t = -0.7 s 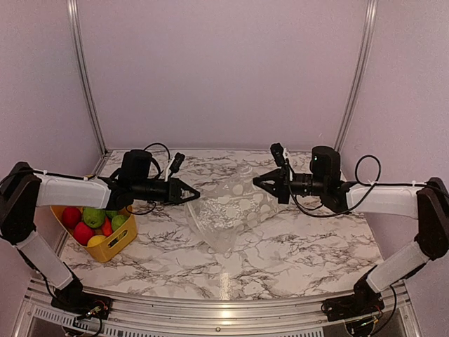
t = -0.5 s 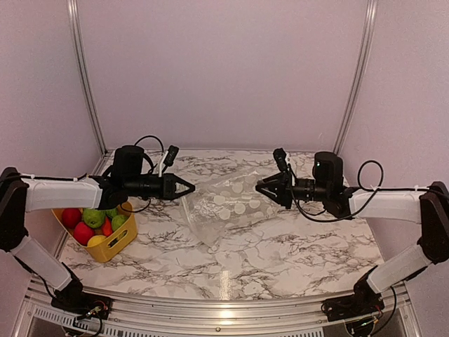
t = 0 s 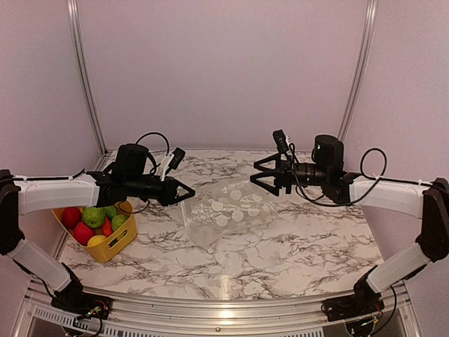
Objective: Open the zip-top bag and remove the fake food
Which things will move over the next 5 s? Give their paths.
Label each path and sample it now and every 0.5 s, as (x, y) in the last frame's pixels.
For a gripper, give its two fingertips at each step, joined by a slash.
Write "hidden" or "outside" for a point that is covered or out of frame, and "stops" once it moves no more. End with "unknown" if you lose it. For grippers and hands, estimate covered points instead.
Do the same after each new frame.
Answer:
clear zip-top bag with white dots: (228, 212) (233, 210) (237, 200) (243, 198) (245, 197) (245, 197) (245, 197) (236, 202) (232, 203) stops
robot's left gripper: (194, 194)/(194, 194) (194, 192)/(194, 192) (187, 167)/(195, 167) (181, 193)/(193, 192) (196, 199)/(208, 199) (212, 198)/(223, 199) (217, 203)/(217, 203) (210, 216)/(210, 216) (200, 213)/(201, 213) stops
robot's right gripper: (251, 179)/(255, 167) (250, 179)/(250, 179) (271, 176)/(271, 176) (277, 162)/(284, 165) (291, 192)/(299, 196) (276, 217)/(283, 221) (275, 221)/(275, 221) (282, 221)/(286, 224) (283, 190)/(290, 197) (271, 177)/(275, 185) (262, 179)/(266, 185)

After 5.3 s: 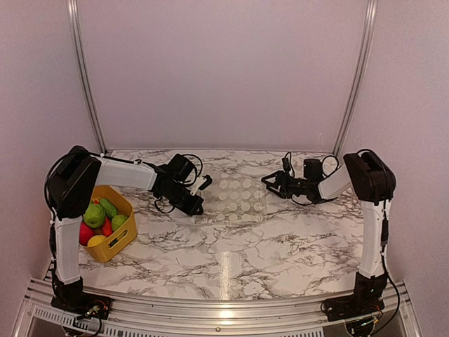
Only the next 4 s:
clear zip-top bag with white dots: (233, 200) (238, 199) (241, 196) (237, 188) (241, 181) (264, 182) (286, 183) (293, 183) (293, 183)
robot's left gripper: (201, 213)/(202, 213) (194, 208)/(197, 209) (213, 189)/(233, 206) (243, 199)/(269, 216) (237, 202)/(262, 217) (217, 214)/(232, 224) (203, 195)/(227, 207) (162, 166)/(186, 164) (112, 158)/(135, 149)
robot's right gripper: (262, 180)/(267, 187) (268, 189)/(268, 189) (278, 193)/(278, 193) (279, 188)/(279, 188) (279, 189)/(279, 189) (301, 189)/(301, 189) (326, 192)/(328, 198) (337, 165)/(349, 178) (299, 148)/(314, 149)

